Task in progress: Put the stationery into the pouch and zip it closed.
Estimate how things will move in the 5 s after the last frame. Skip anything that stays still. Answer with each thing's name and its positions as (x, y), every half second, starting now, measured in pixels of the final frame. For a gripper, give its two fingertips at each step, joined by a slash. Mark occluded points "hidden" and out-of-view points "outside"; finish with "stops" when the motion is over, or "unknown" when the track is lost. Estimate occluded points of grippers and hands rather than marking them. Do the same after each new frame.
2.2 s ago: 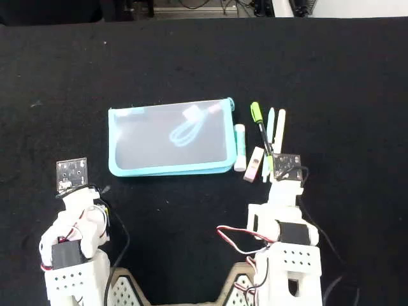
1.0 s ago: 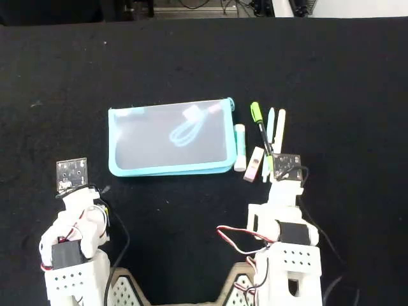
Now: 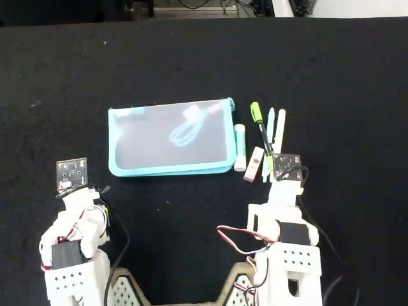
left gripper: (90, 204)/(96, 204) (79, 180)/(86, 179) (68, 157)/(75, 155) (62, 140)/(72, 137) (79, 149)/(95, 145) (96, 158)/(118, 154) (106, 162)/(131, 158) (106, 161)/(131, 157) (106, 161)/(131, 157) (105, 161)/(131, 157) (102, 161)/(129, 157)
right gripper: (270, 196)/(277, 197) (270, 196)/(277, 197) (270, 196)/(277, 197) (270, 196)/(276, 197) (268, 196)/(274, 196) (265, 196)/(272, 196) (263, 193)/(270, 193) (257, 167)/(267, 166) (243, 135)/(259, 133) (229, 139)/(247, 136) (217, 147)/(235, 144)

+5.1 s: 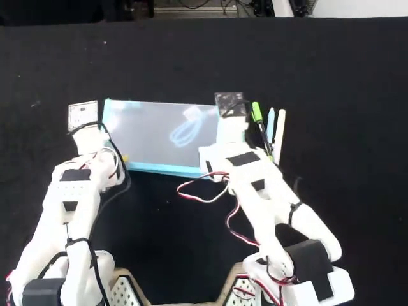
translucent zipper pouch with blue trim: (164, 138) (162, 138) (161, 138) (160, 138) (155, 141) stops
left gripper: (102, 161)/(128, 157) (99, 160)/(125, 155) (97, 160)/(122, 154) stops
right gripper: (214, 149)/(232, 146) (216, 148)/(234, 146) (218, 148)/(237, 147) (219, 147)/(235, 145) (212, 152)/(230, 147) (214, 156)/(233, 149) (221, 150)/(241, 142) (225, 141)/(241, 131) (226, 135)/(237, 122) (228, 132)/(234, 118) (229, 130)/(234, 119)

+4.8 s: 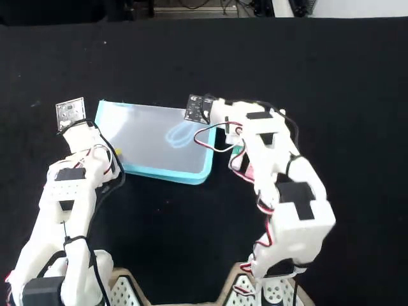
translucent zipper pouch with blue trim: (153, 142) (152, 142) (151, 142) (152, 149) (153, 156) (153, 160) (153, 160) (152, 160) (149, 160) (138, 168) (138, 168)
coiled blue zipper lanyard: (191, 128) (190, 127) (190, 127) (195, 133) (201, 140) (203, 143) (203, 143) (203, 143) (202, 143) stops
right gripper: (229, 132)/(234, 119) (227, 128)/(231, 120) (222, 125)/(225, 120) (223, 142)/(227, 138) (225, 159)/(229, 155) (224, 168)/(235, 160) (220, 160)/(233, 151) (216, 155)/(231, 145) (214, 156)/(228, 147) (205, 168)/(217, 158) (214, 170)/(228, 159)

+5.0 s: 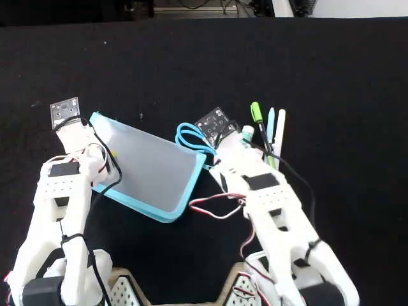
translucent zipper pouch with blue trim: (138, 168) (138, 168) (138, 168) (138, 168) (138, 168) (138, 168) (137, 167) (140, 172) (150, 184) stops
coiled blue zipper lanyard: (200, 142) (200, 142) (198, 141) (196, 140) (196, 139) (198, 136) (198, 133) (195, 144) (206, 166) stops
right gripper: (214, 170)/(228, 159) (208, 178)/(221, 167) (211, 176)/(224, 165) (217, 171)/(230, 160) (211, 176)/(223, 165) (211, 175)/(221, 166) (211, 168)/(217, 163) (215, 173)/(219, 169) (226, 194)/(230, 189) (219, 207)/(226, 195) (215, 214)/(222, 198)

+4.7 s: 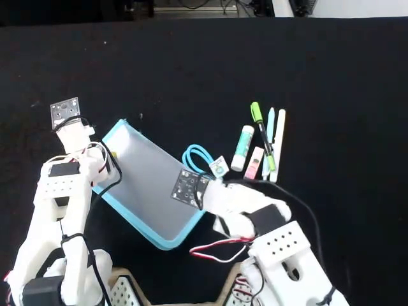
coiled blue zipper lanyard: (206, 166) (206, 166) (218, 171) (217, 164) (217, 163) (219, 170) (221, 174) (221, 175) (220, 177) (224, 176) (233, 176)
right gripper: (214, 215)/(222, 199) (216, 214)/(222, 198) (221, 216)/(224, 200) (220, 211)/(224, 197) (219, 211)/(224, 197) (218, 214)/(223, 200) (221, 207)/(228, 193) (222, 192)/(232, 178) (216, 183)/(227, 171) (225, 178)/(237, 167) (240, 177)/(253, 167)

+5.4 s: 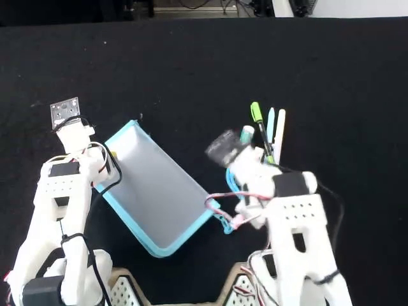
translucent zipper pouch with blue trim: (153, 189) (153, 189) (154, 188) (154, 188) (155, 188) (155, 188) (154, 186) (151, 179) (148, 162) (150, 148) (152, 140)
coiled blue zipper lanyard: (241, 184) (242, 185) (250, 184) (258, 183) (263, 182) (263, 181) (269, 183) (279, 179) (262, 148) (238, 118) (224, 100)
left gripper: (91, 160)/(117, 154) (91, 160)/(117, 154) (91, 160)/(117, 154) (91, 160)/(117, 154) (91, 160)/(117, 154) (91, 160)/(117, 154) (91, 160)/(117, 154) (91, 159)/(116, 153) (92, 157)/(118, 152) (108, 158)/(137, 157) (117, 159)/(149, 161)
right gripper: (237, 192)/(249, 179) (215, 223)/(221, 207) (220, 217)/(227, 204) (224, 212)/(233, 200) (224, 209)/(234, 199) (223, 210)/(230, 201) (226, 204)/(230, 199) (221, 186)/(225, 182) (206, 146)/(211, 142) (183, 125)/(190, 121) (170, 113)/(177, 108)

